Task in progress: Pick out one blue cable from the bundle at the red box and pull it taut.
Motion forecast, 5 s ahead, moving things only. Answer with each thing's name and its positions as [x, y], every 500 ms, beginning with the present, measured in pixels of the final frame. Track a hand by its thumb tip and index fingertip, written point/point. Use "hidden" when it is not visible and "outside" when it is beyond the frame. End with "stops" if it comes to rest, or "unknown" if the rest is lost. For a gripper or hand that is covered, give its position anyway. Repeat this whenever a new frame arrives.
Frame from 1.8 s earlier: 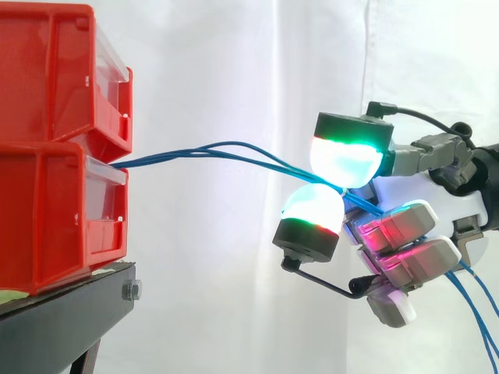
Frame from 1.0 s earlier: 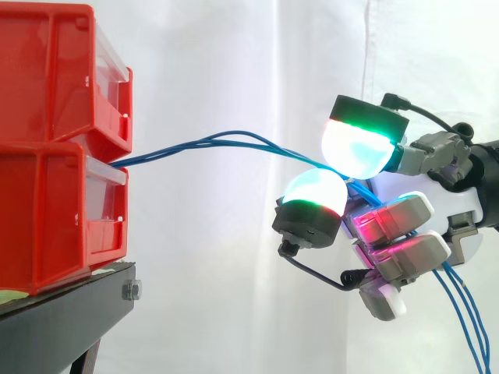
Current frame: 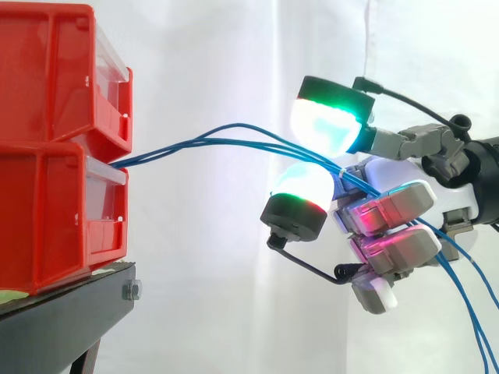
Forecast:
blue cable: [318, 159] [327, 164] [329, 159] [331, 154] [329, 152] [327, 154] [329, 151] [326, 144] [325, 140] [322, 138] [322, 135]
blue cable: [327, 162] [324, 160] [324, 154] [324, 148] [322, 146] [320, 145] [321, 144] [315, 136] [313, 134] [310, 133] [317, 148]
blue cable: [332, 169] [328, 167] [328, 159] [328, 152] [325, 151] [324, 153] [325, 151] [320, 141] [317, 138] [313, 138] [319, 152]
five-fingered robot hand: [319, 151]/[311, 167] [324, 155]/[308, 162] [329, 153]/[309, 155] [335, 152]/[311, 148] [348, 161]/[309, 146] [348, 161]/[301, 145] [325, 139]/[300, 142] [325, 141]/[301, 136] [333, 144]/[303, 130] [342, 147]/[305, 128] [348, 160]/[304, 124]

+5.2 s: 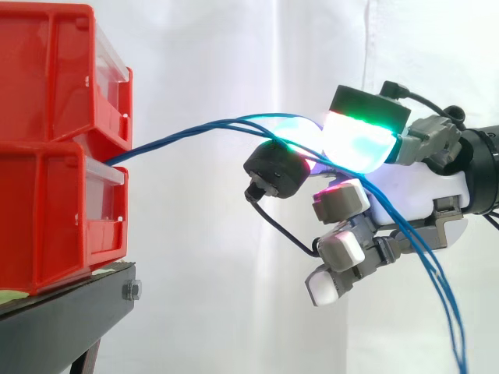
blue cable: [323, 158] [320, 149] [321, 145] [317, 145] [315, 139] [309, 140] [308, 140] [309, 141] [310, 141] [310, 141] [315, 139]
blue cable: [324, 163] [328, 154] [336, 151] [334, 146] [334, 139] [330, 142] [329, 141] [297, 148] [242, 168] [223, 181] [209, 190]
five-fingered robot hand: [352, 168]/[304, 122] [345, 157]/[296, 120] [343, 151]/[299, 118] [345, 149]/[295, 117] [341, 142]/[290, 112] [340, 146]/[284, 112] [337, 138]/[281, 115] [329, 127]/[279, 116] [317, 121]/[278, 115] [314, 122]/[278, 115] [314, 126]/[280, 115]

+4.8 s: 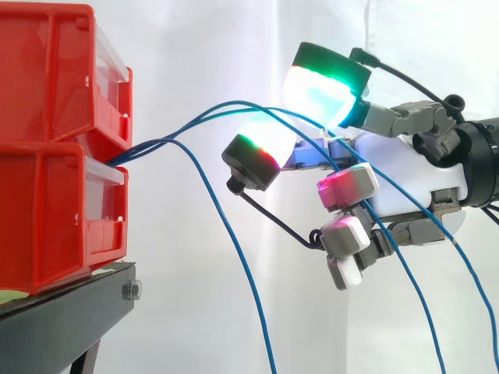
blue cable: [331, 133] [302, 126] [302, 123] [304, 128] [305, 133] [302, 156] [295, 189] [299, 205] [316, 197] stops
blue cable: [310, 141] [321, 136] [324, 136] [320, 138] [316, 139] [309, 158] [300, 189] [300, 207] [313, 203] [317, 206] [296, 199]
blue cable: [209, 188] [209, 192] [206, 197] [205, 200] [203, 204] [210, 210] [221, 218] [230, 221] [237, 215] stops
five-fingered robot hand: [313, 123]/[278, 115] [317, 131]/[283, 117] [318, 128]/[285, 120] [319, 132]/[287, 124] [319, 137]/[289, 128] [322, 162]/[291, 153] [326, 201]/[293, 192] [335, 221]/[301, 213] [351, 211]/[318, 205] stops

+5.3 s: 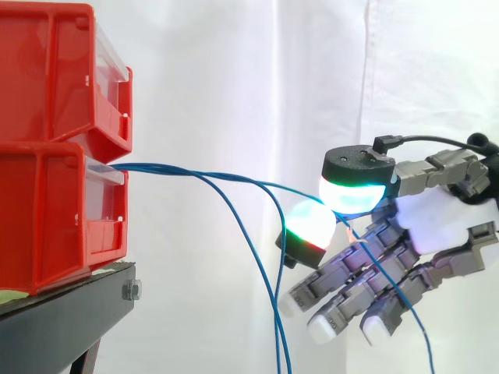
blue cable: [317, 199] [345, 203] [310, 171] [302, 179] [297, 183] stops
blue cable: [266, 189] [281, 196] [310, 170] [315, 180] [318, 184] stops
blue cable: [236, 216] [252, 216] [251, 192] [250, 189] stops
five-fingered robot hand: [349, 210]/[318, 203] [379, 213]/[355, 208] [470, 201]/[431, 194] [488, 208]/[458, 209] [497, 211]/[474, 216] stops

